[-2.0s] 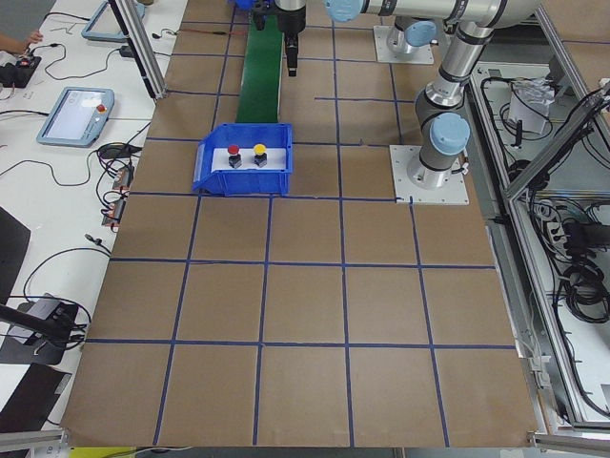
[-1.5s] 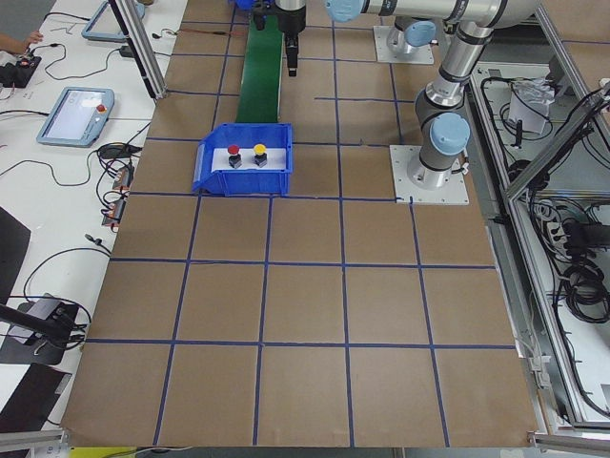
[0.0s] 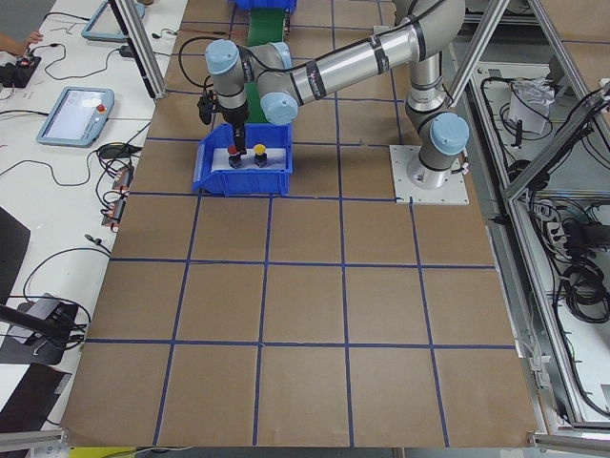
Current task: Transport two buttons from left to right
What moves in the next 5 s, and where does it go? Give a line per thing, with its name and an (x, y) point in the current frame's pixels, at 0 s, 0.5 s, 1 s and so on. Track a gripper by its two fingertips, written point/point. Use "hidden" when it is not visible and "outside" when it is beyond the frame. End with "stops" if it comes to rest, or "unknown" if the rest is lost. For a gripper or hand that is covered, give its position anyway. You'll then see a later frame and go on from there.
yellow push button: (260, 155) (260, 155) (260, 155) (260, 155) (260, 153) (260, 150) (259, 148) (257, 129) (255, 111) (253, 98) (252, 100)
robot's left gripper: (245, 153)/(243, 132) (252, 157)/(247, 137) (261, 165)/(253, 146) (263, 164)/(254, 145) (262, 164)/(256, 151) (260, 159)/(257, 152) (258, 154)/(255, 146) (259, 138)/(257, 130) (252, 112)/(253, 105) (248, 104)/(252, 98) (246, 112)/(250, 106)

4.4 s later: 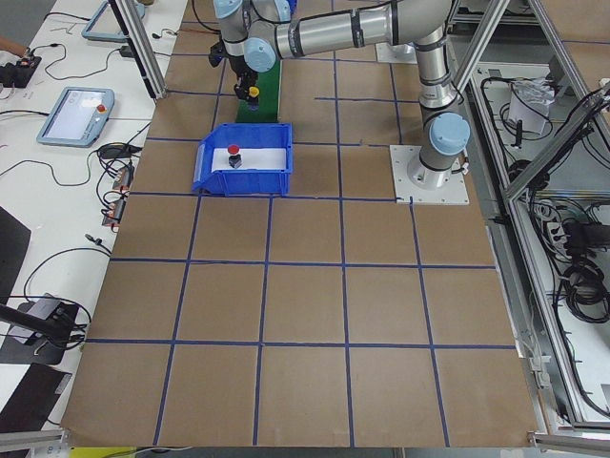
robot's left gripper: (250, 104)/(253, 97) (247, 109)/(250, 103) (247, 114)/(250, 107) (242, 110)/(249, 94) (235, 104)/(242, 87) (224, 144)/(227, 125) (221, 159)/(219, 140) (229, 161)/(220, 144) (233, 167)/(222, 150) (238, 170)/(228, 155) (239, 169)/(232, 159)

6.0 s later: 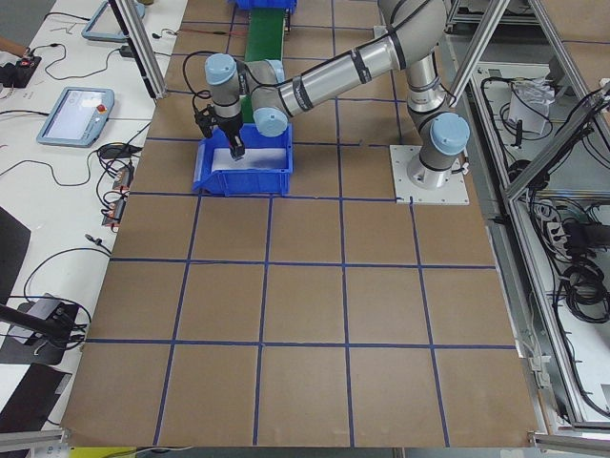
yellow push button: hidden (254, 76) hidden hidden hidden hidden hidden hidden hidden (255, 58) (256, 57)
red push button: (237, 148) (243, 127) (247, 113) (250, 100) (250, 104) (250, 103) (251, 101) (251, 99) (252, 96) (252, 93) (252, 91)
robot's left gripper: (237, 158)/(233, 151) (244, 141)/(242, 133) (249, 106)/(250, 99) (247, 107)/(249, 100) (247, 112)/(249, 106) (249, 114)/(251, 104) (245, 108)/(249, 92) (250, 88)/(252, 71) (271, 82)/(270, 63) (283, 66)/(282, 46) (288, 76)/(287, 57)
robot's right gripper: outside outside (271, 8)/(251, 7) (274, 17)/(255, 17) stops

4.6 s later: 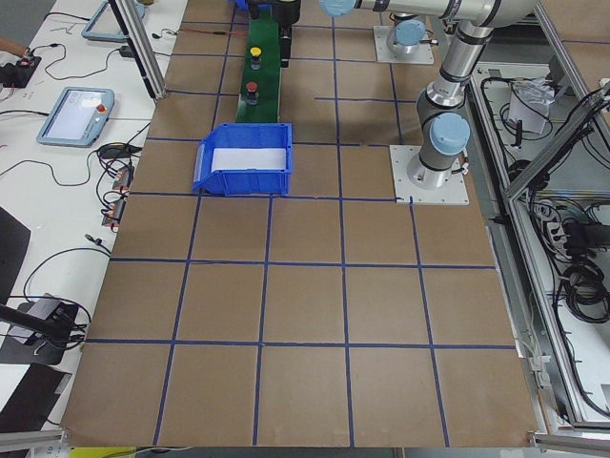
yellow push button: (255, 58) (256, 56) (256, 54) (256, 52) (256, 50) (256, 47) (257, 45) (257, 43) (258, 41) stops
red push button: (252, 93) (252, 90) (252, 88) (253, 86) (253, 83) (253, 81) (254, 78) (254, 76) (254, 74) stops
robot's left gripper: (285, 68)/(284, 48) (287, 78)/(286, 58) (287, 80)/(286, 61) stops

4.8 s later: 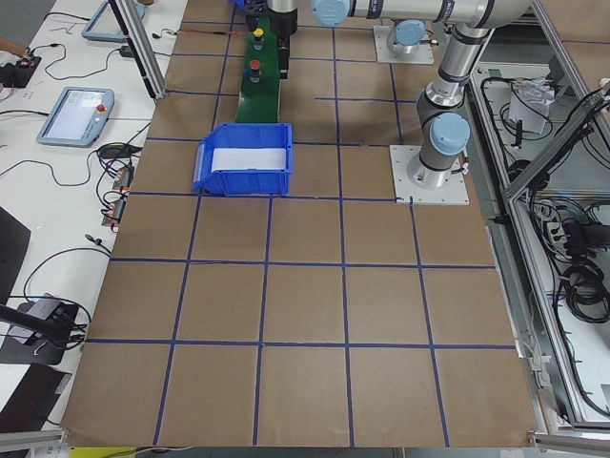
yellow push button: (258, 38) (259, 36) (259, 34) (259, 32) (259, 31) (259, 29) (259, 28) (260, 26) (260, 25) stops
red push button: (254, 71) (255, 68) (255, 66) (255, 64) (256, 62) (256, 60) (256, 59) (256, 56) (256, 54) stops

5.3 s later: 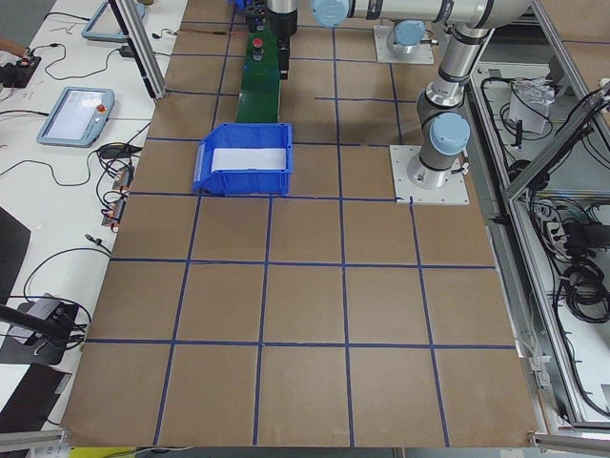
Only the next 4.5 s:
red push button: (257, 49) (257, 47) (258, 45) (258, 43) (259, 41) (259, 38) (259, 36) (259, 34) stops
robot's right gripper: (269, 22)/(252, 22) (264, 21)/(255, 21) (261, 1)/(252, 0) outside outside outside outside outside outside outside

